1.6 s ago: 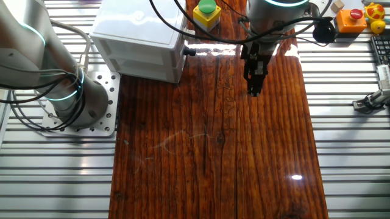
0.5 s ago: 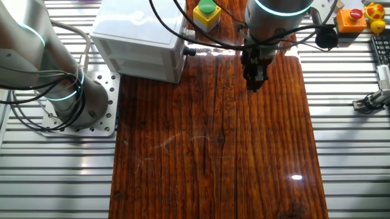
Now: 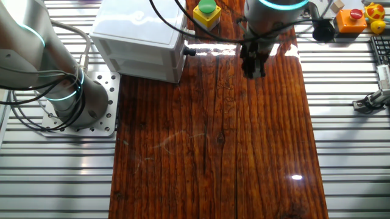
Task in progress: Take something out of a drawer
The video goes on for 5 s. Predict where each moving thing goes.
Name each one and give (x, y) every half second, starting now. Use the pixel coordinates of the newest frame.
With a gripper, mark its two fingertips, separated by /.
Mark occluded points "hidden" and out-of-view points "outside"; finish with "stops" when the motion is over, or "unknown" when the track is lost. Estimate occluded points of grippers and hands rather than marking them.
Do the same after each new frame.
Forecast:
gripper: (244, 66)/(244, 68) (242, 59)/(242, 59) (242, 60)/(242, 60) (242, 60)/(242, 60) (243, 60)/(243, 60) (242, 59)/(242, 59) (230, 45)/(230, 46) (217, 37)/(217, 44) (208, 32)/(207, 49) (201, 32)/(200, 48) (199, 30)/(198, 45)

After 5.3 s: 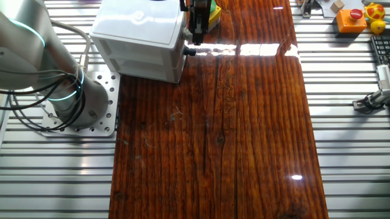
white plastic drawer with pale knob: (145, 31) (145, 31) (145, 31) (145, 31) (145, 31) (147, 31) (150, 32) (154, 32) (157, 33) (163, 34) (171, 35)
wooden block: hidden hidden hidden hidden hidden hidden (174, 26) (178, 27) (182, 27) (188, 29) (196, 30)
gripper: (198, 33)/(197, 45) (195, 34)/(195, 45) (196, 33)/(195, 44) (195, 35)/(195, 42) (196, 35)/(195, 42) (198, 36)/(197, 42) (201, 36)/(201, 42) (204, 36)/(204, 43) (210, 37)/(209, 43) (218, 38)/(217, 45) (226, 40)/(225, 47)

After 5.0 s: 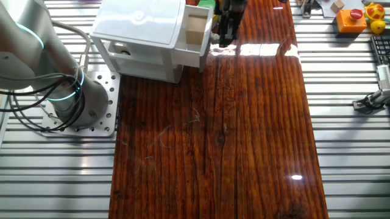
white plastic drawer with pale knob: (171, 35) (177, 37) stops
wooden block: (196, 30) (202, 31) stops
gripper: (226, 40)/(225, 47) (229, 41)/(228, 48) (231, 41)/(231, 48) (231, 41)/(231, 48) (231, 41)/(230, 48) (231, 41)/(231, 48) (231, 41)/(230, 48) (231, 41)/(231, 48) (231, 36)/(231, 52) (230, 20)/(231, 49) (224, 15)/(225, 41)

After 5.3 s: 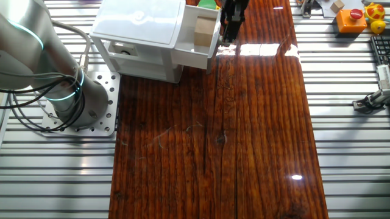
gripper: (224, 16)/(225, 41) (212, 18)/(213, 43) (205, 22)/(204, 45) (203, 24)/(202, 47) (202, 24)/(201, 49) (202, 22)/(200, 52) (201, 24)/(199, 53) (201, 26)/(199, 53) (200, 29)/(199, 51) (199, 32)/(198, 44) (198, 37)/(198, 37)

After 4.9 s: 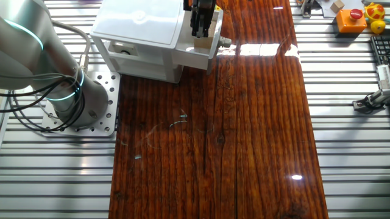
gripper: (198, 37)/(198, 38) (198, 36)/(198, 36) (197, 35)/(197, 35) (197, 33)/(197, 33) (201, 31)/(201, 31) (204, 29)/(204, 36) (207, 23)/(207, 44) (208, 23)/(207, 46) (207, 24)/(206, 47) (205, 26)/(204, 49) (204, 28)/(203, 50)

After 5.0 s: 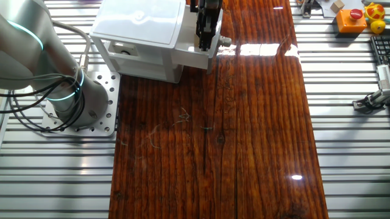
gripper: (204, 28)/(203, 50) (204, 29)/(203, 52) (204, 30)/(203, 53) (203, 31)/(203, 53) (204, 34)/(203, 50) (202, 38)/(202, 42) (202, 38)/(202, 38) (202, 35)/(202, 35) (201, 32)/(201, 32) stops

